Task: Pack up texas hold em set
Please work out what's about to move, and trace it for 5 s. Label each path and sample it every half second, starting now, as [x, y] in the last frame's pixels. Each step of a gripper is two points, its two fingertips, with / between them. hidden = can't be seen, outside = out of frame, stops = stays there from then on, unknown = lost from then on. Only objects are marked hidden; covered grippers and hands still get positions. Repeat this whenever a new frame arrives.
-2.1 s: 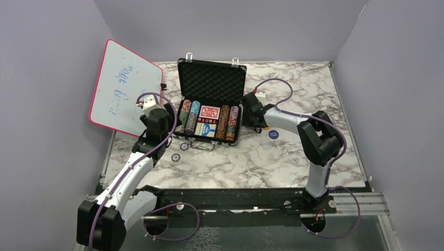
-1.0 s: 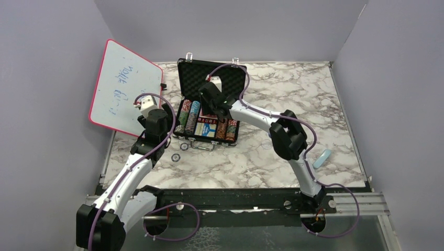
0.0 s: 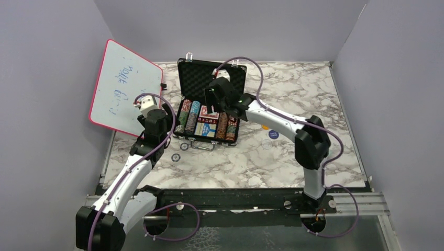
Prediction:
robot's left gripper: [158, 120]/[173, 113] [159, 120]/[174, 113] [159, 120]/[174, 113] [160, 119]/[174, 113] [160, 118]/[174, 111] [157, 118]/[171, 110] [153, 118]/[167, 109] [151, 118]/[165, 109] [157, 115]/[172, 108] [171, 112]/[185, 109] [171, 111]/[186, 108]
robot's right gripper: [208, 107]/[223, 104] [257, 134]/[273, 135] [260, 142]/[273, 144] [262, 139]/[271, 140] [229, 124]/[238, 123] [200, 126]/[208, 124] [201, 127]/[209, 126] [200, 128]/[214, 125] [252, 109]/[267, 112] [261, 123]/[276, 125] [262, 122]/[271, 124]

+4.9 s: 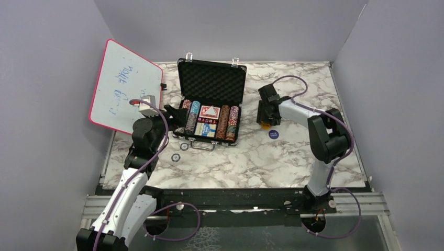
orange big blind button: [266, 125] [265, 125] [244, 117] hidden hidden [211, 112] stops
robot's right gripper: [261, 123]/[272, 124] [262, 122]/[271, 124] [244, 113]/[254, 113] [211, 113]/[221, 111] [206, 111]/[215, 110] [203, 110]/[216, 107] [222, 108]/[236, 107] [263, 119]/[279, 122] [269, 133]/[283, 136] [269, 133]/[279, 135] [270, 130]/[278, 132]

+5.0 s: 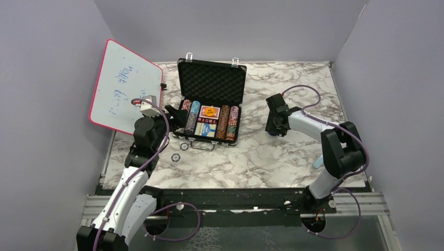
blue small blind button: [273, 132] hidden hidden hidden [205, 129] stops
robot's left gripper: [171, 112]/[185, 109] [171, 113]/[186, 110] [167, 115]/[182, 111] [166, 116]/[181, 111] [166, 118]/[181, 112] [167, 145]/[181, 135] [169, 161]/[179, 155] stops
robot's right gripper: [270, 130]/[278, 132] [239, 120]/[247, 119] [205, 126]/[213, 123] [200, 129]/[210, 125] [204, 129]/[216, 125] [228, 134]/[241, 132] [238, 142]/[250, 141] [240, 143]/[253, 141] stops

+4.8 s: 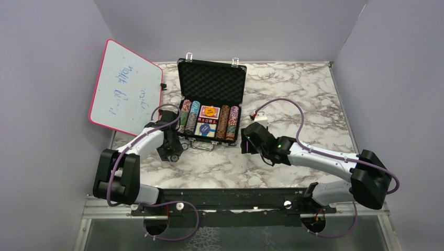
dark and white poker chip: [174, 158] [177, 151] [180, 145] [183, 145] [184, 146] [184, 146] [184, 146] [184, 146] hidden hidden hidden
robot's left gripper: [170, 159]/[179, 155] [172, 157]/[180, 154] [177, 146]/[184, 143] [179, 145]/[189, 142] [176, 147]/[188, 143] [176, 147]/[187, 144] [178, 146]/[188, 143] [176, 146]/[188, 143] [178, 149]/[190, 148] stops

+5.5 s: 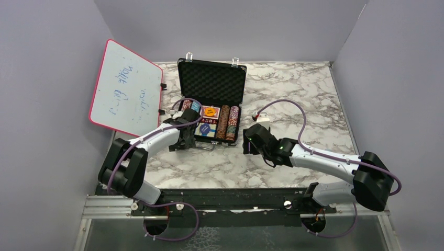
robot's left gripper: [176, 149]/[188, 147] [176, 148]/[189, 145] [179, 145]/[186, 142] [178, 145]/[186, 142] [182, 152]/[189, 149] [187, 162]/[194, 160] [188, 160]/[196, 159] [200, 145]/[208, 145] [204, 142]/[211, 143] [190, 140]/[205, 141] [145, 123]/[162, 117]
robot's right gripper: [244, 144]/[257, 143] [244, 144]/[257, 143] [244, 144]/[257, 143] [244, 144]/[257, 143] [244, 144]/[257, 143] [242, 146]/[255, 144] [228, 149]/[240, 147] [214, 137]/[223, 137] [207, 141]/[211, 142] [207, 138]/[207, 138] [192, 128]/[192, 128]

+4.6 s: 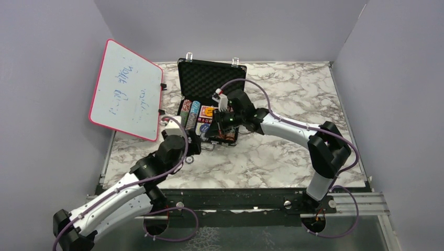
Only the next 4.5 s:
robot's left gripper: [184, 138]/[200, 138] [141, 122]/[159, 116] [140, 126]/[159, 119] [143, 126]/[162, 119] [146, 129]/[168, 122] [173, 137]/[194, 135] [176, 160]/[196, 157] [183, 159]/[196, 157] stops
robot's right gripper: [206, 135]/[206, 135] [189, 128]/[189, 128] [186, 129]/[186, 129] [187, 130]/[188, 130] [188, 129]/[190, 125] [209, 118]/[214, 115] [230, 127]/[237, 126] stops

